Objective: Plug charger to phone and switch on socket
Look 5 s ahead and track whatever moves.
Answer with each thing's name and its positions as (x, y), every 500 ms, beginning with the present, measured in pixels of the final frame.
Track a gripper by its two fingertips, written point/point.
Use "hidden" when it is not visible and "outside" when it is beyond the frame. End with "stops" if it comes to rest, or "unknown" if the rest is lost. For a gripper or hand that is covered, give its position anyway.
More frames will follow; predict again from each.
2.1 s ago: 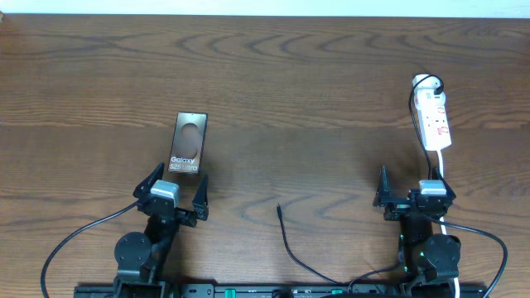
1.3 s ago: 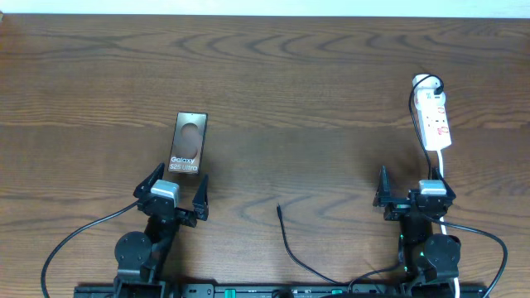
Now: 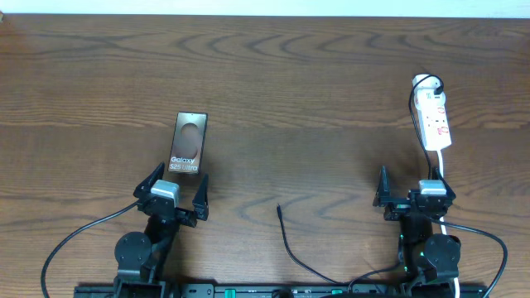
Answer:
robot's left gripper: (167, 166)/(206, 177) (167, 166)/(206, 177) (162, 160)/(203, 172) (157, 125)/(201, 134) (169, 119)/(208, 123) (165, 119)/(202, 123) (163, 119)/(203, 123) (159, 129)/(198, 133) (163, 130)/(200, 134) (169, 138)/(204, 142) (172, 140)/(207, 144)

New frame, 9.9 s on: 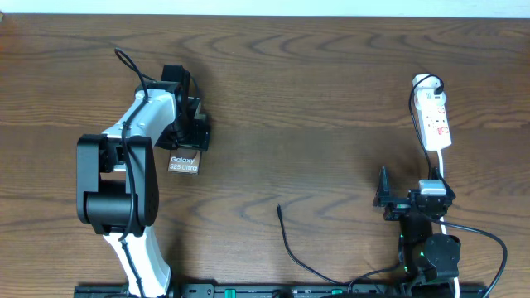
Galaxy smartphone: (188, 142) (187, 142) (186, 142) (186, 142) (186, 142) (186, 139) (184, 133) (183, 127) (202, 125) (226, 125) (244, 123)
robot's left gripper: (173, 145)/(203, 149) (174, 145)/(202, 149) (175, 145)/(201, 149) (175, 145)/(201, 148) (175, 145)/(201, 148) (175, 145)/(201, 148) (175, 149)/(201, 152) (169, 127)/(197, 130) (217, 133)/(239, 127) (235, 138)/(247, 111) (244, 137)/(251, 105)

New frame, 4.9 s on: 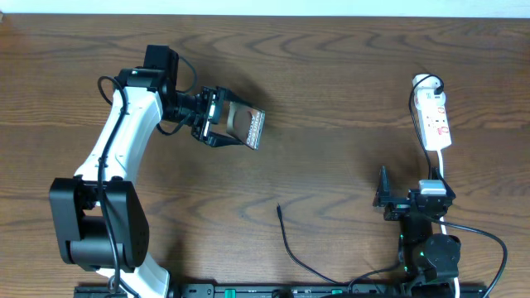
Galaxy smartphone: (245, 124) (240, 120) (242, 119) (236, 123) (217, 134) (195, 148) (199, 147) (201, 146) (201, 144) (201, 143) (209, 148)
robot's left gripper: (243, 137)/(251, 106) (239, 133)/(245, 101) (241, 131)/(246, 99) (239, 130)/(244, 98) (206, 146)/(219, 119) (180, 159)/(197, 136) (188, 156)/(205, 133) (189, 155)/(206, 132) (191, 153)/(205, 128) (192, 154)/(204, 128) (203, 157)/(214, 131)
robot's right gripper: (384, 168)/(431, 169) (384, 168)/(431, 169) (384, 168)/(431, 169) (384, 168)/(431, 169) (384, 168)/(431, 169) (382, 169)/(428, 168) (370, 169)/(412, 159) (333, 105)/(361, 94) (282, 101)/(291, 120) (233, 141)/(248, 151) (218, 151)/(236, 158)

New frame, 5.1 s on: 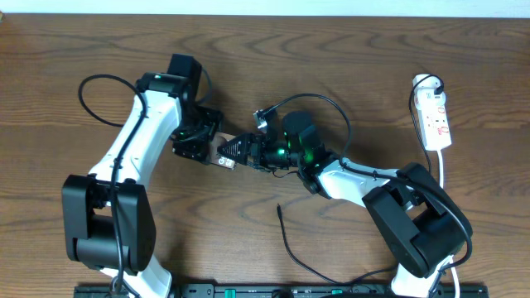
Galaxy smartphone: (211, 149) (225, 151) (226, 151) (226, 152) (232, 147) (245, 135) (260, 118) (278, 103) (272, 99) (263, 99) (252, 100)
robot's left gripper: (206, 159)/(218, 133) (223, 164)/(234, 137) (224, 164)/(234, 138) (225, 164)/(234, 137) (225, 168)/(238, 134) (217, 154)/(233, 119) (209, 127)/(229, 96) (225, 112)/(236, 84) (233, 98)/(237, 68) (233, 99)/(234, 68) (230, 91)/(230, 62)
robot's right gripper: (219, 150)/(236, 157) (224, 150)/(232, 153) (228, 150)/(230, 151) (230, 151)/(230, 151) (231, 150)/(232, 150) (253, 133)/(253, 133) (267, 117)/(267, 118) (286, 101)/(286, 101) (280, 99)/(280, 99) (259, 98)/(259, 99) (252, 101)/(252, 101)

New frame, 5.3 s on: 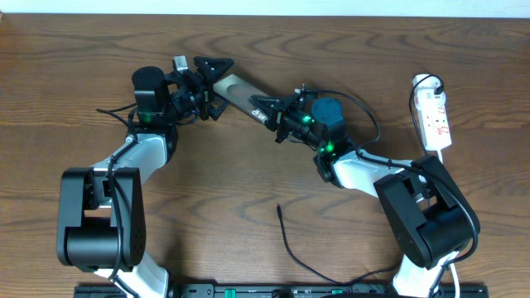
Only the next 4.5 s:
Galaxy smartphone: (246, 100) (243, 101) (239, 102) (237, 99) (235, 100) (235, 101) (235, 100) (228, 98) (193, 100) (193, 118)
robot's left gripper: (230, 91)/(231, 62) (231, 97)/(231, 67) (230, 94)/(231, 70) (226, 90)/(227, 68) (225, 90)/(226, 68) (225, 82)/(225, 76) (225, 80)/(225, 79) (209, 78)/(209, 77) (187, 71)/(187, 70) (195, 87)/(195, 86)
robot's right gripper: (251, 100)/(251, 100) (242, 104)/(242, 105) (243, 102)/(243, 103) (244, 100)/(244, 101) (239, 103)/(239, 104) (239, 103)/(239, 103) (239, 102)/(239, 103) (250, 82)/(249, 111) (283, 88)/(287, 101) (287, 105)/(313, 120)

